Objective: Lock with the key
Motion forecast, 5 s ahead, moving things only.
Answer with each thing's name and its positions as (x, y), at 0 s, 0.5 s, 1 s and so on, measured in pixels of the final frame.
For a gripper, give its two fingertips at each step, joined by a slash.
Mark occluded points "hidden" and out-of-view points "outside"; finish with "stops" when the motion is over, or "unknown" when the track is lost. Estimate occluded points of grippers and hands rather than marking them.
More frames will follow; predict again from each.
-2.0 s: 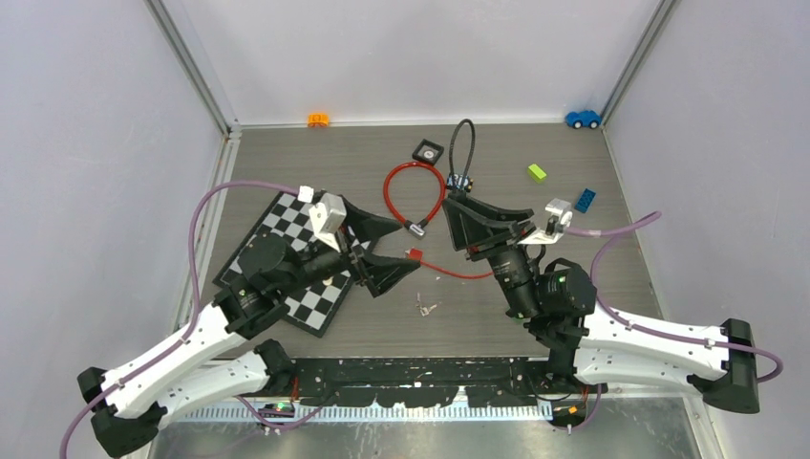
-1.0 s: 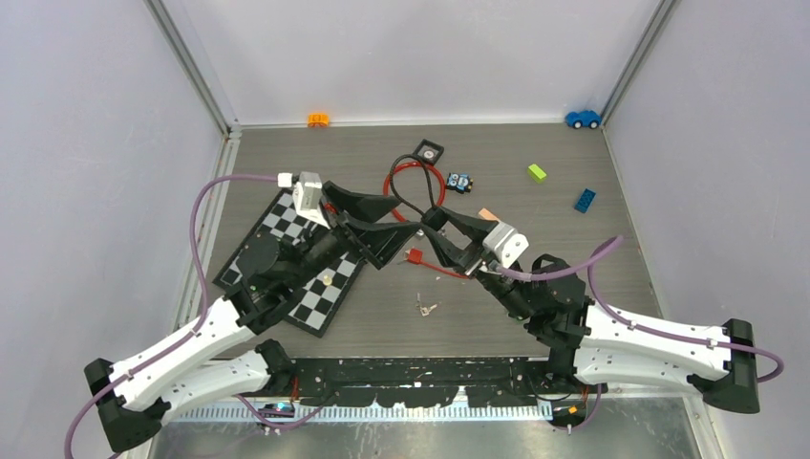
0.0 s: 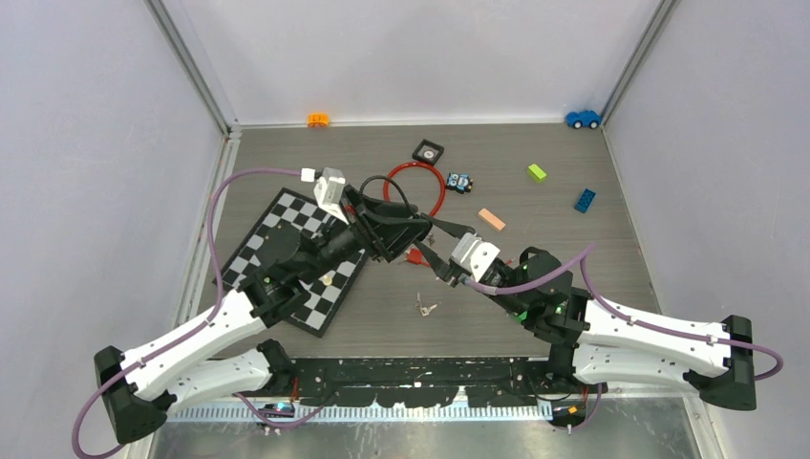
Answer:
black cable padlock: (395, 203) (395, 203) (392, 202) (380, 197) (368, 192) (355, 187) (358, 181) (375, 173) (379, 171) stops
silver padlock keys on ring: (430, 237) (431, 237) (431, 234) (421, 226) (413, 224) (405, 222) (410, 215) (426, 204) (431, 203) stops
robot's left gripper: (418, 208)/(428, 221) (423, 216)/(426, 220) (426, 218)/(429, 223) (402, 205)/(406, 210) (383, 196)/(386, 201) (386, 196)/(389, 201) (400, 194)/(403, 199) (415, 180)/(417, 186) (419, 180)/(421, 187) stops
robot's right gripper: (408, 231)/(419, 214) (409, 229)/(421, 212) (410, 240)/(430, 210) (431, 242)/(458, 207) (432, 214)/(462, 197) (453, 158)/(464, 161) (455, 162)/(449, 164) (464, 195)/(463, 179) (440, 217)/(448, 183) (426, 212)/(433, 185) (428, 208)/(432, 189)

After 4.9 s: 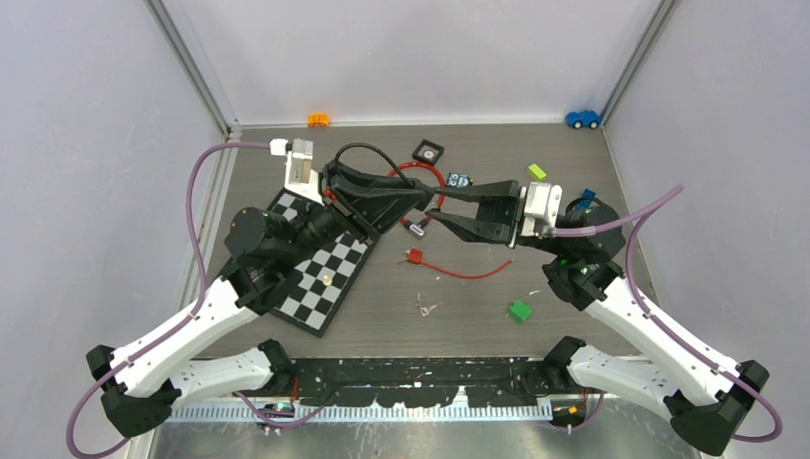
black cable padlock: (382, 174) (382, 177) (382, 181) (380, 184) (376, 192) (373, 206) (371, 218) (372, 230) (377, 233) (381, 229) (382, 228)
silver padlock keys on ring: (433, 204) (434, 205) (434, 207) (431, 211) (430, 219) (428, 231) (429, 238) (431, 243) (436, 243) (442, 241) (443, 244)
robot's left gripper: (421, 184)/(423, 190) (422, 185)/(424, 192) (420, 187)/(422, 194) (419, 191)/(421, 198) (414, 193)/(416, 201) (410, 197)/(412, 206) (405, 219)/(406, 232) (402, 232)/(403, 245) (417, 230)/(418, 244) (424, 223)/(425, 237) (425, 222)/(426, 236)
robot's right gripper: (427, 208)/(432, 188) (430, 202)/(431, 195) (429, 204)/(430, 199) (429, 209)/(429, 205) (431, 221)/(428, 205) (452, 204)/(451, 189) (437, 198)/(436, 193) (437, 213)/(430, 207) (432, 220)/(425, 213) (441, 235)/(434, 226) (440, 234)/(437, 231)

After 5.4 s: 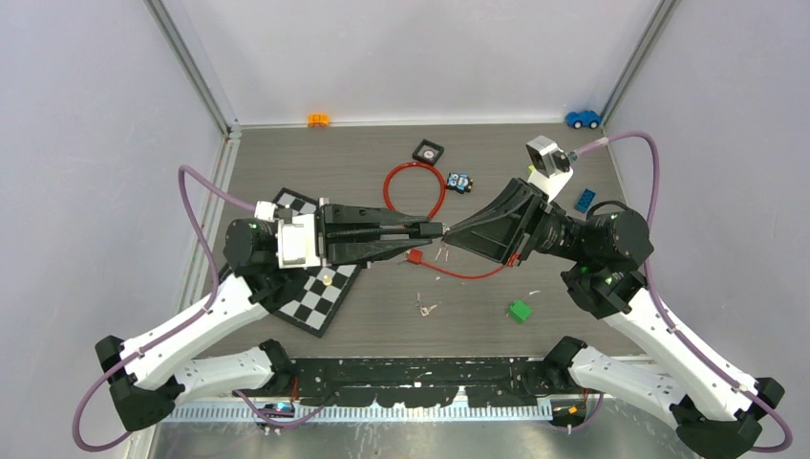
black cable padlock: (383, 228) (384, 229) (383, 232) (388, 235) (389, 237) (385, 237) (385, 236) (386, 235) (388, 232) (392, 225) (395, 214)
silver padlock keys on ring: (443, 247) (445, 242) (447, 242) (450, 244) (451, 245) (448, 243) (448, 244) (449, 245) (450, 242) (453, 234) (455, 224)
robot's left gripper: (427, 221)/(428, 235) (427, 221)/(428, 235) (428, 227)/(428, 241) (434, 232)/(434, 245) (432, 233)/(432, 247) (429, 233)/(429, 246) (430, 231)/(430, 245) (431, 230)/(430, 244) (431, 230)/(431, 244) (435, 226)/(435, 240) (437, 204)/(439, 217)
robot's right gripper: (445, 230)/(444, 230) (455, 229)/(452, 221) (459, 224)/(453, 211) (443, 224)/(437, 213) (449, 231)/(442, 221) (452, 236)/(445, 225) (447, 236)/(441, 226) (446, 235)/(442, 229) (444, 236)/(441, 232) (447, 230)/(447, 230) (452, 210)/(452, 210)

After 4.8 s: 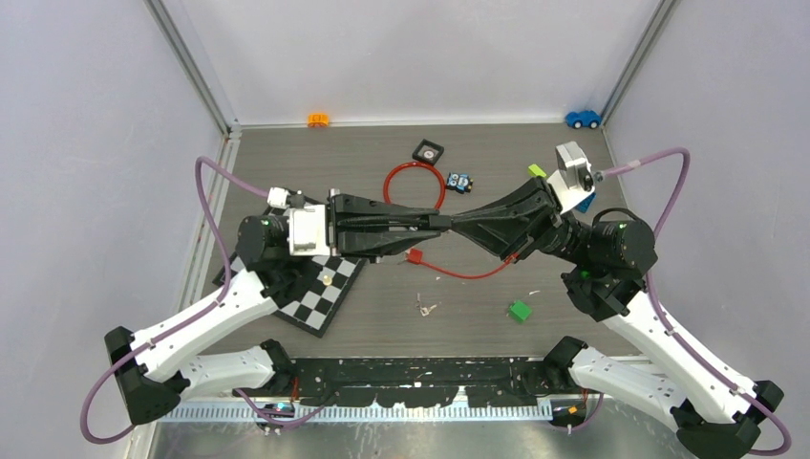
black cable padlock: (394, 221) (396, 204) (399, 194) (404, 200) (408, 215) (413, 225) (408, 224) (336, 199) (306, 199) (347, 222) (370, 231)
silver padlock keys on ring: (454, 229) (456, 217) (457, 210) (458, 219) (457, 236) (457, 247) (453, 243) (398, 193) (373, 189) (417, 232) (434, 257)
robot's left gripper: (436, 213)/(437, 226) (439, 193)/(441, 205) (439, 188)/(442, 198) (440, 196)/(443, 205) (442, 218)/(444, 227) (441, 224)/(443, 233) (438, 224)/(441, 233) (339, 176)/(344, 186) (343, 175)/(348, 185) (397, 218)/(398, 230) (409, 230)/(409, 243)
robot's right gripper: (450, 218)/(450, 218) (454, 203)/(454, 203) (454, 200)/(454, 200) (454, 210)/(454, 210) (455, 236)/(455, 236) (456, 240)/(456, 240) (457, 239)/(457, 239) (468, 262)/(468, 262) (457, 255)/(460, 244) (473, 226)/(477, 203) (457, 238)/(457, 216)

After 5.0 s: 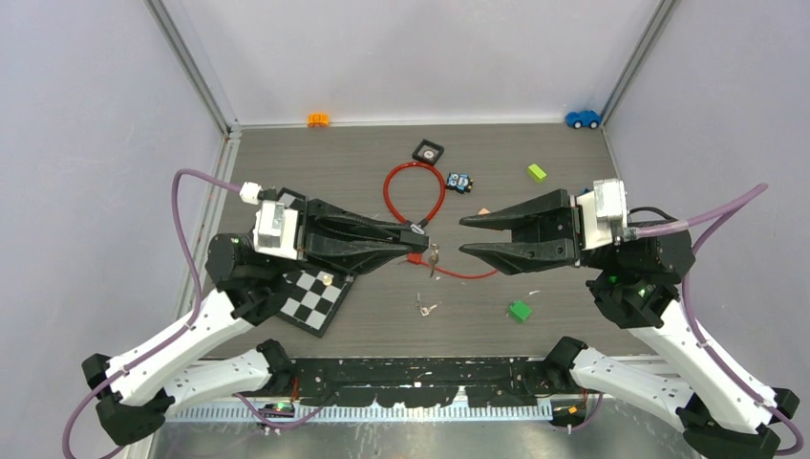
black cable padlock: (370, 231) (373, 231) (373, 231) (372, 232) (369, 239) (364, 249) (362, 247) (351, 219) hidden (448, 237) (451, 235)
silver padlock keys on ring: (434, 257) (437, 254) (437, 248) (434, 247) (430, 253) (425, 261) (423, 260) (403, 227) hidden (462, 255) (463, 256)
robot's left gripper: (409, 230)/(409, 243) (412, 230)/(412, 243) (413, 230)/(412, 242) (410, 230)/(410, 243) (410, 233)/(410, 245) (405, 244)/(405, 257) (399, 241)/(400, 254) (369, 209)/(373, 219) (415, 247)/(421, 251) (430, 238)/(448, 248) (400, 234)/(429, 242)
robot's right gripper: (457, 238)/(458, 215) (448, 243)/(447, 221) (435, 248)/(433, 229) (424, 245)/(424, 244) (425, 251)/(424, 249) (420, 263)/(420, 262) (431, 272)/(431, 271) (434, 262)/(434, 261) (453, 261)/(454, 261) (452, 236)/(480, 238) (473, 244)/(501, 248)

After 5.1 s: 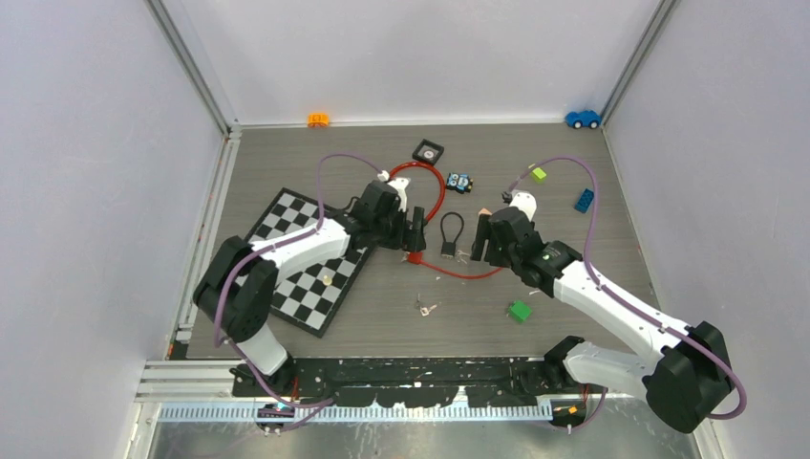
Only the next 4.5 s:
thin red cable lock with red body: (457, 266) (457, 266) (456, 268) (454, 269) (455, 270) (455, 273) (452, 274) (451, 258) (447, 243) (444, 236)
robot's left gripper: (397, 241)/(425, 246) (402, 245)/(428, 252) (407, 253)/(424, 261) (408, 254)/(418, 258) (407, 234)/(416, 240) (407, 235)/(416, 242) (406, 236)/(415, 243) (385, 208)/(410, 226) (392, 206)/(404, 215) (413, 201)/(418, 208)
robot's right gripper: (475, 248)/(503, 251) (477, 253)/(504, 257) (476, 256)/(503, 260) (476, 257)/(502, 260) (442, 265)/(460, 257) (421, 269)/(432, 256) (419, 264)/(419, 264) (423, 243)/(423, 242) (428, 227)/(428, 227) (421, 227)/(421, 226)

